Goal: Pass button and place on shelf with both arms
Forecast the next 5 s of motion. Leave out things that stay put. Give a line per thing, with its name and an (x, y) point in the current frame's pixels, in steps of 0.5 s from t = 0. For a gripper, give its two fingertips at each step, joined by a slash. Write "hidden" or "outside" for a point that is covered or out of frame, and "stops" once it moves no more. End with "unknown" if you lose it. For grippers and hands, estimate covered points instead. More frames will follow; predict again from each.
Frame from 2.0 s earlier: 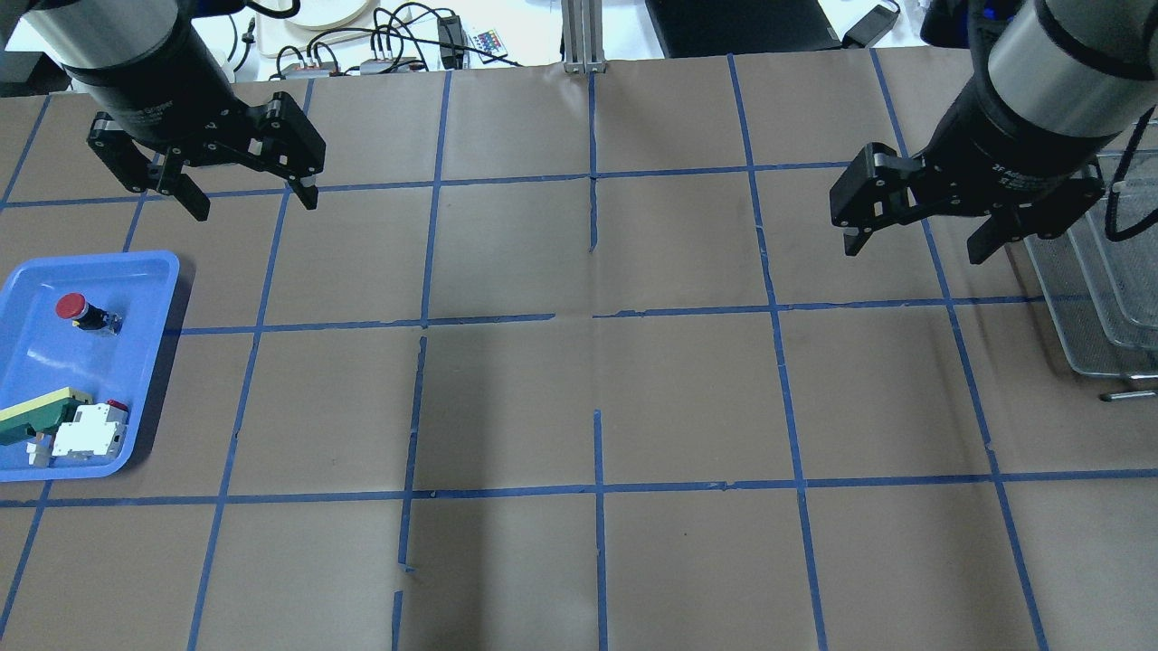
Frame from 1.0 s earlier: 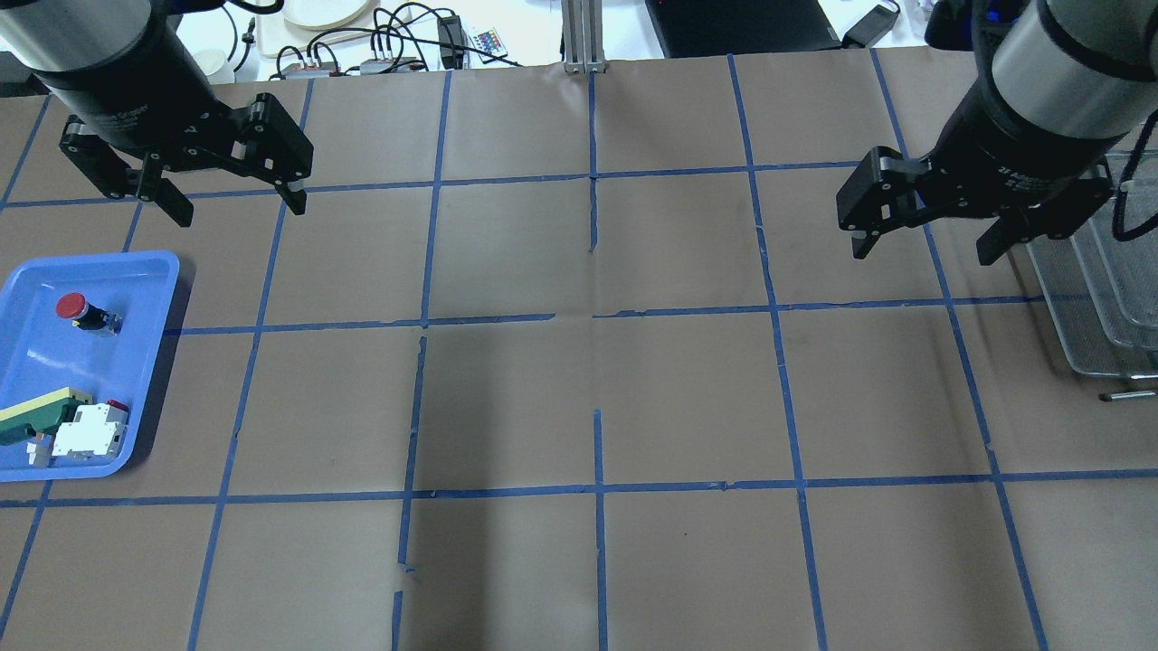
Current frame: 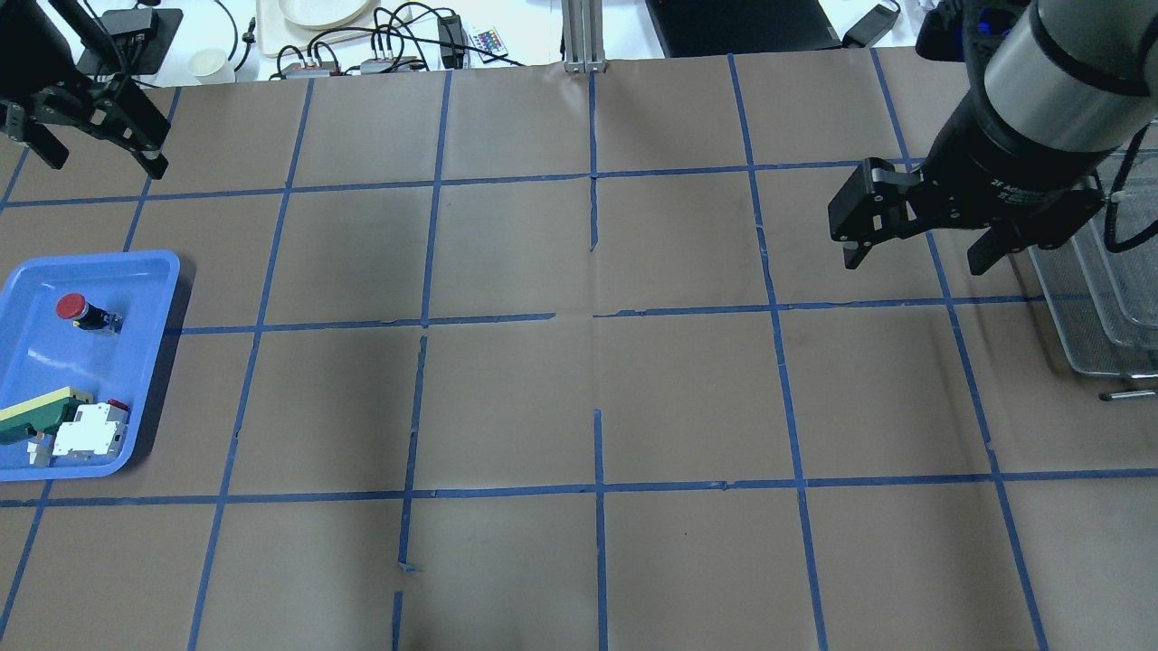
red push button: (85, 313) (85, 313) (85, 313) (85, 313) (85, 313) (85, 313) (85, 312) (89, 301) (160, 276) (293, 242) (435, 206)
robot's left gripper: (65, 165)/(156, 174) (26, 192)/(95, 203) (21, 218)/(75, 238) (36, 271)/(82, 290) (62, 299)/(111, 317) (65, 303)/(113, 321) (71, 307)/(102, 319) (69, 304)/(90, 312) (153, 267)/(172, 275) (286, 234)/(299, 234) (434, 207)/(440, 192)
robot's right gripper: (854, 259)/(970, 266) (855, 264)/(971, 270) (855, 262)/(969, 268) (856, 255)/(970, 261) (856, 253)/(970, 261) (858, 252)/(972, 261) (861, 252)/(975, 260) (861, 251)/(976, 261) (852, 237)/(961, 276) (787, 216)/(872, 277) (713, 168)/(760, 251)

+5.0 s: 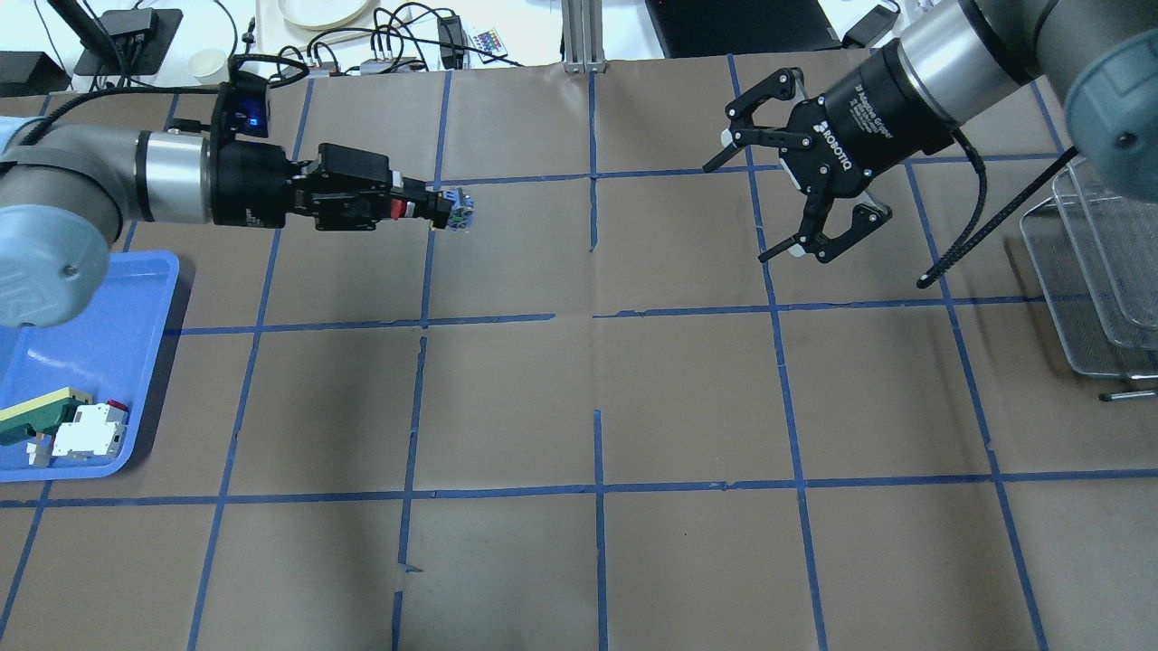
red push button: (431, 206) (491, 197) (550, 189) (567, 184) (568, 181) (569, 180) (570, 181) (570, 189) stops
robot's left gripper: (424, 207)/(430, 193) (539, 198)/(539, 178) (562, 194)/(561, 177) (564, 175)/(561, 158) (566, 179)/(563, 163) (566, 180)/(563, 165) (567, 182)/(564, 166) (569, 192)/(566, 176) stops
robot's right gripper: (717, 173)/(767, 255) (720, 115)/(737, 204) (713, 116)/(720, 196) (680, 147)/(686, 233) (639, 138)/(642, 230) (614, 150)/(617, 237) (613, 150)/(615, 233) (614, 139)/(616, 225) (611, 165)/(614, 249) (611, 170)/(613, 252) (604, 174)/(604, 238)

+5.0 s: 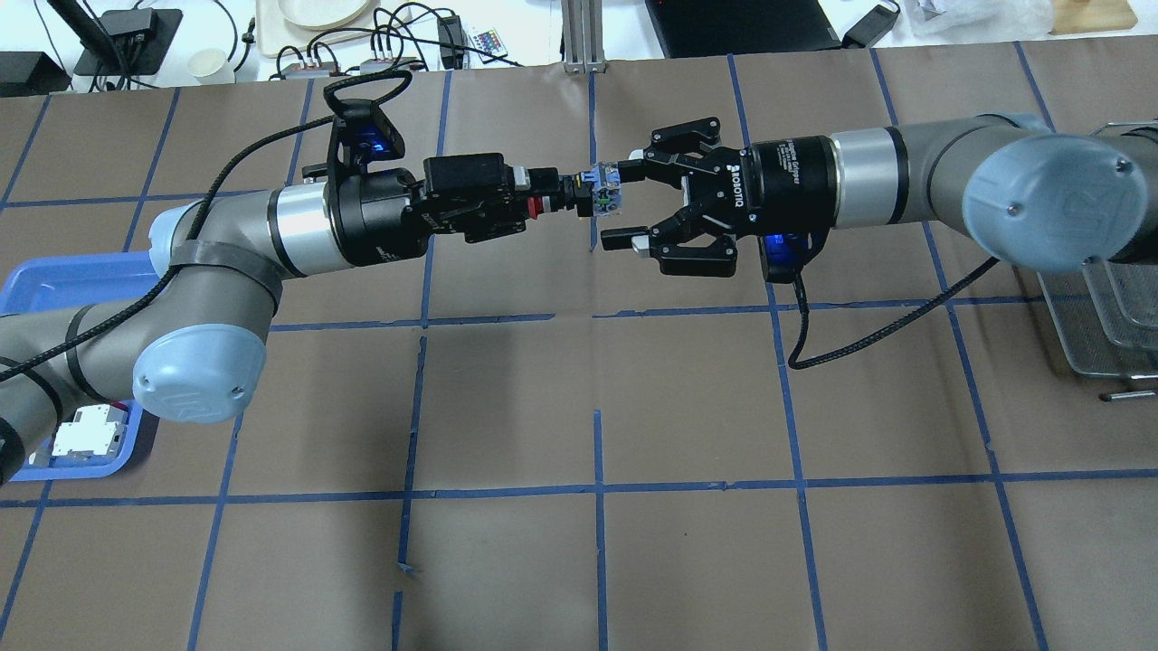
red push button: (574, 193) (574, 195) (574, 195) (595, 196) (707, 201) (819, 206) (952, 210) (1033, 204) (1115, 198) (1155, 197) (1153, 205)
robot's left gripper: (571, 194)/(568, 178) (571, 194)/(569, 179) (570, 198)/(566, 178) (555, 201)/(544, 155) (513, 179)/(512, 117) (427, 191)/(451, 136) (343, 164)/(399, 120) (266, 179)/(354, 165) (203, 188)/(300, 176) (215, 188)/(309, 173) (216, 192)/(310, 178)
robot's right gripper: (605, 173)/(605, 240) (600, 183)/(600, 215) (601, 178)/(600, 209) (615, 177)/(615, 207) (704, 146)/(705, 177) (810, 155)/(819, 186) (976, 183)/(1004, 204) (1135, 161)/outside outside outside outside

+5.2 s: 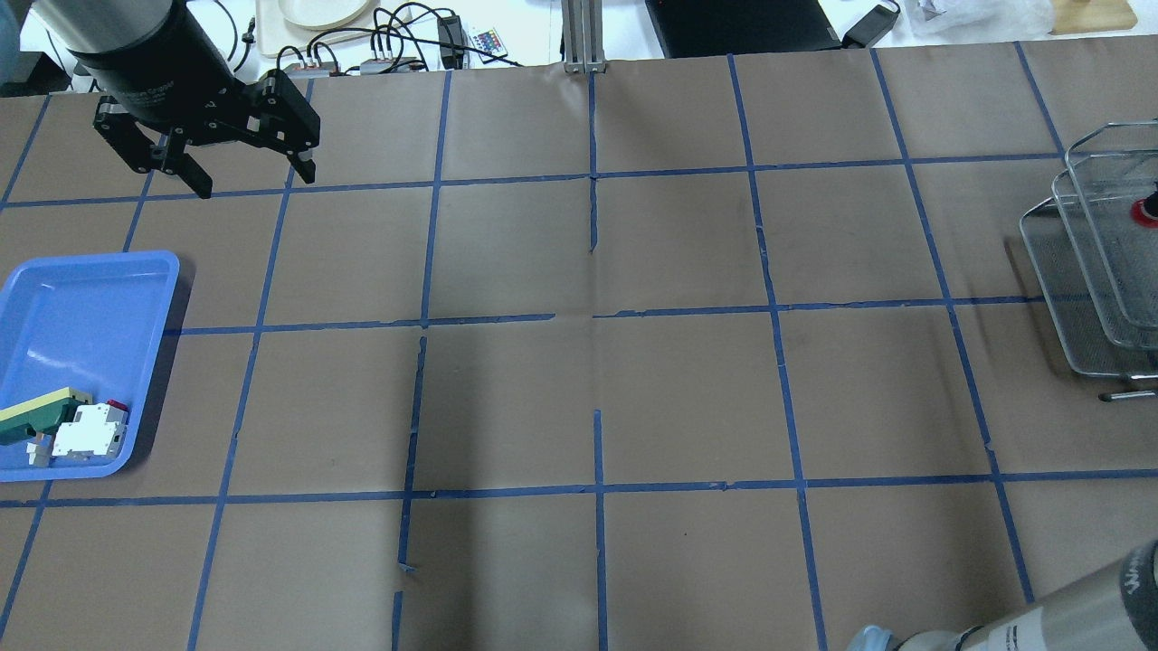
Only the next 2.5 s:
robot's right gripper: outside outside (1130, 154)/outside (883, 213)/(994, 214) (832, 254)/(939, 259) (826, 241)/(934, 249)

